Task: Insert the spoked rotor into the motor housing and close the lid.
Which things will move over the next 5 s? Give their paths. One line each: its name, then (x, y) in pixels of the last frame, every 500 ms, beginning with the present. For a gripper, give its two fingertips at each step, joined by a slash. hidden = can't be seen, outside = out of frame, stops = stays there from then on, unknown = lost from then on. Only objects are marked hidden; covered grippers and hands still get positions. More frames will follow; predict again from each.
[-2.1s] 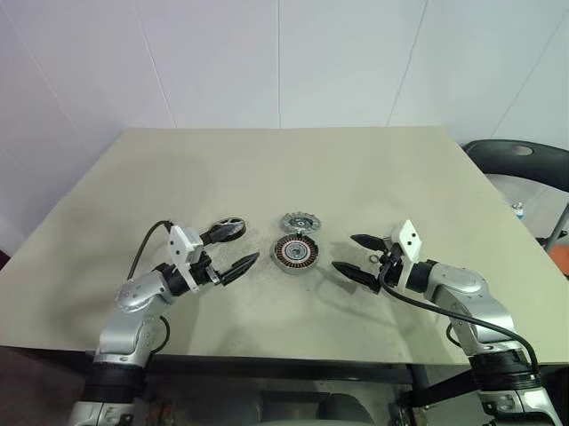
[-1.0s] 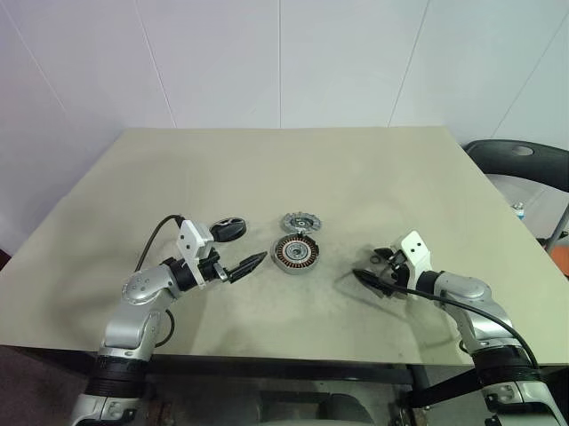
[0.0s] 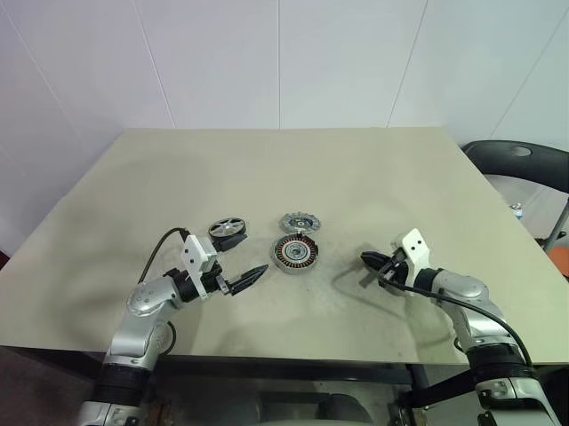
small metal ring: hidden hidden (373, 260) (370, 262) hidden hidden hidden hidden (293, 250) stops
right gripper: (362, 254)/(361, 257) (359, 244)/(353, 251) (373, 250)/(360, 264) (370, 254)/(357, 267) (365, 257)/(358, 266) (353, 252)/(348, 259) (307, 227)/(303, 235) (290, 239)/(287, 245) (292, 245)/(289, 250) stops

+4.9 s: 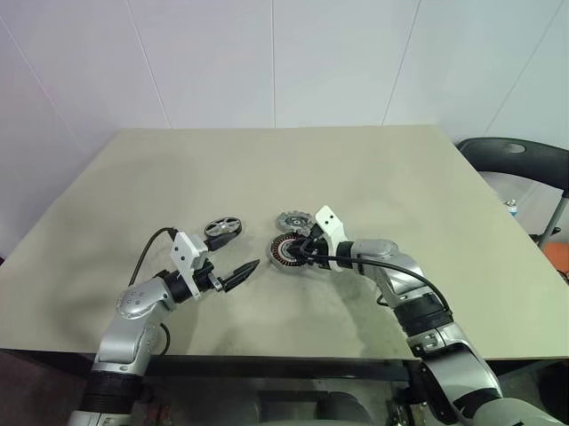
spoked rotor: (224, 229) (224, 229) (224, 229) (224, 229) (224, 229) (224, 229) (224, 229) (224, 229) (224, 229) (224, 214) (228, 195)
left gripper: (237, 233)/(260, 260) (236, 235)/(259, 262) (237, 233)/(260, 260) (237, 233)/(260, 260) (233, 232)/(257, 256) (228, 230)/(252, 252) (222, 234)/(248, 248) (219, 231)/(220, 232) (222, 233)/(226, 217) (223, 221)/(227, 209) (229, 205)/(232, 197)
right gripper: (290, 245)/(286, 249) (288, 245)/(284, 249) (292, 245)/(288, 249) (292, 245)/(288, 249) (290, 238)/(287, 242) (289, 229)/(286, 233) (285, 219)/(284, 223) (297, 209)/(296, 213) stops

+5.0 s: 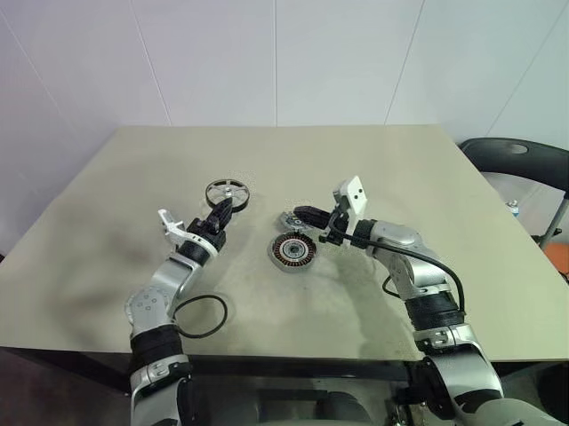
spoked rotor: (228, 195) (282, 221) (298, 236) (296, 238) (294, 240) (293, 241) (293, 246) (292, 257) stops
round gray motor lid: (296, 223) (296, 223) (296, 223) (296, 223) (294, 222) (293, 222) (300, 226) (332, 251) (335, 253) (329, 249) (329, 250)
left gripper: (229, 205)/(232, 197) (280, 233)/(284, 226) (294, 248)/(298, 241) (293, 249)/(297, 242) (292, 250)/(296, 243) (291, 251)/(295, 244) (284, 251)/(288, 236) (260, 237)/(264, 223) (257, 219)/(261, 210) (248, 215)/(251, 208) (220, 210)/(223, 203)
right gripper: (294, 208)/(293, 211) (331, 224)/(330, 228) (333, 227)/(333, 231) (333, 224)/(333, 227) (331, 225)/(330, 229) (331, 225)/(330, 229) (332, 227)/(330, 230) (326, 230)/(325, 233) (313, 237)/(312, 241) (298, 266)/(297, 270) (291, 264)/(291, 268)

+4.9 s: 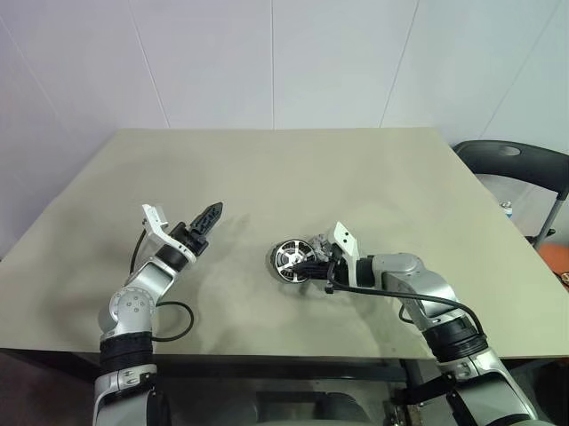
spoked rotor: (295, 261) (292, 256) (289, 253) (284, 256) (285, 256) (284, 256) (284, 256) (284, 256) (283, 256) (286, 256) (290, 255)
round gray motor lid: (328, 249) (331, 251) (333, 257) (329, 264) (330, 263) (327, 261) (327, 261) (327, 260) (325, 259) (328, 254) (329, 246)
left gripper: (220, 209)/(222, 202) (223, 211)/(226, 203) (225, 211)/(228, 204) (228, 210)/(232, 203) (244, 212)/(253, 209) (280, 248)/(283, 251) (278, 243)/(281, 245) (276, 237)/(279, 240) (276, 233)/(279, 235) (273, 246)/(275, 249) (275, 249)/(278, 251)
right gripper: (293, 266)/(292, 270) (287, 257)/(286, 261) (289, 249)/(288, 253) (294, 234)/(293, 238) (298, 218)/(298, 221) (328, 206)/(327, 209) (326, 242)/(325, 246) (324, 278)/(322, 282) (318, 302)/(317, 305) (324, 279)/(323, 282) (322, 253)/(321, 256)

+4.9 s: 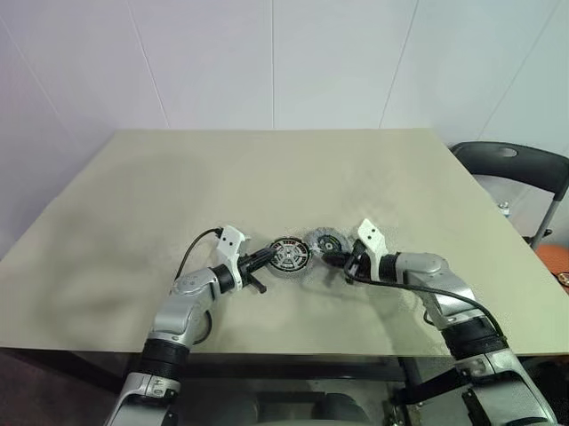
round gray motor lid: (327, 245) (335, 251) (331, 249) (328, 238) (324, 227) (322, 213) (312, 219) (290, 241) (288, 243) (284, 243) (283, 243)
left gripper: (275, 248)/(277, 251) (277, 249)/(280, 252) (281, 233)/(284, 235) (277, 234)/(280, 236) (272, 235)/(275, 238) (269, 236)/(271, 239) (269, 236)/(271, 239) (268, 237)/(270, 240) (265, 235)/(268, 238) (237, 237)/(240, 240) (239, 238)/(242, 241)
right gripper: (323, 256)/(322, 259) (318, 241)/(317, 244) (322, 265)/(327, 271) (320, 250)/(324, 255) (318, 235)/(321, 239) (318, 218)/(320, 222) (311, 218)/(309, 222) (316, 213)/(304, 223) (305, 211)/(293, 218) (281, 231)/(272, 236) (278, 236)/(270, 241)

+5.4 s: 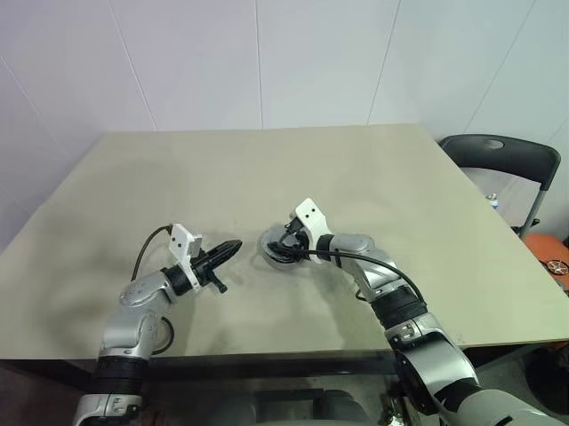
round motor housing with copper coils: (283, 250) (286, 250) (291, 250) (292, 250) (292, 251) (293, 251) (296, 252) (300, 255) (300, 257) (296, 255) (293, 254)
round gray motor lid: (282, 243) (288, 245) (292, 244) (293, 246) (293, 246) (294, 247) (297, 247) (300, 250) (300, 252) (296, 250) (293, 248)
left gripper: (240, 240)/(243, 242) (242, 238)/(245, 241) (244, 239)/(246, 241) (244, 239)/(246, 241) (245, 238)/(248, 240) (266, 233)/(269, 236) (297, 231)/(299, 234) (294, 237)/(297, 240) (292, 241)/(294, 244) stops
right gripper: (276, 241)/(268, 245) (289, 229)/(272, 245) (291, 228)/(275, 245) (292, 229)/(277, 248) (293, 228)/(278, 248) (294, 229)/(280, 250) (297, 230)/(282, 251) (300, 233)/(283, 253) (316, 243)/(306, 252) (308, 246)/(305, 248) (293, 243)/(290, 247)

